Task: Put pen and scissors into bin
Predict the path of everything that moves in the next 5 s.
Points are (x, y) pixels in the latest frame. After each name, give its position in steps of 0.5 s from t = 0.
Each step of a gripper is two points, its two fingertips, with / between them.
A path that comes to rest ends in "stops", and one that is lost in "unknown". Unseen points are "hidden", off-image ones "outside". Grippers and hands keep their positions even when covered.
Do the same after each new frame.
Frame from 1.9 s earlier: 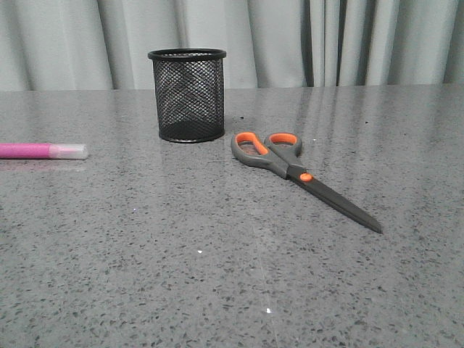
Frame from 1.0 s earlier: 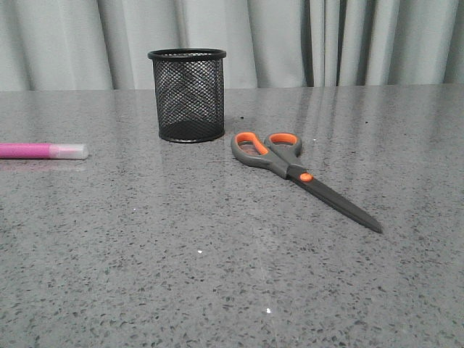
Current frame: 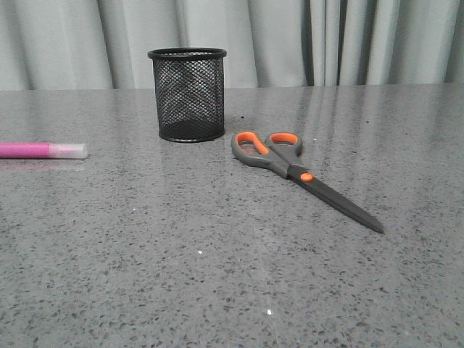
pink pen: (35, 151) (35, 151) (35, 151) (35, 151) (35, 151) (35, 151) (35, 145) (36, 112) hidden (210, 29) (197, 79)
robot's left gripper: outside outside outside outside (29, 129)/(31, 147) (58, 162)/(51, 183) (61, 183)/(57, 194) (89, 105)/(89, 108) outside (244, 43)/(248, 43) (231, 39)/(247, 37)

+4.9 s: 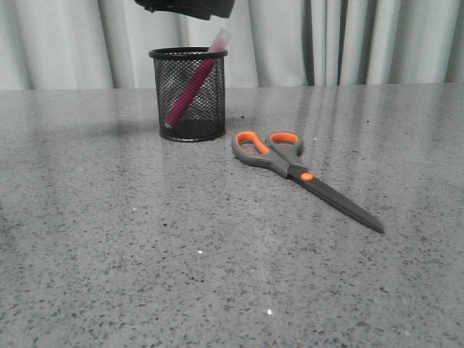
gray and orange scissors: (299, 172) (299, 172) (299, 172) (299, 172) (299, 172) (298, 172) (289, 169) (287, 162) hidden hidden (181, 20)
robot's left gripper: (237, 43)/(252, 42) outside outside outside stops
robot's right gripper: outside outside outside/(448, 9) (322, 83)/(356, 82) (279, 140)/(313, 135) (261, 177)/(293, 164) (262, 175)/(282, 168) (263, 172)/(280, 166) outside outside outside

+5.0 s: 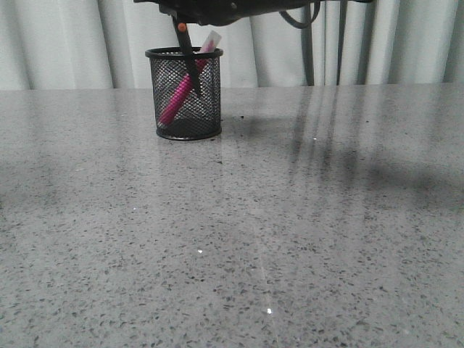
gray and orange scissors: (181, 20) (185, 45) (185, 49) (178, 53) (172, 57) stops
robot's right gripper: outside (169, 31)/(185, 30) (169, 35)/(186, 34) (163, 22)/(191, 21) outside outside outside stops

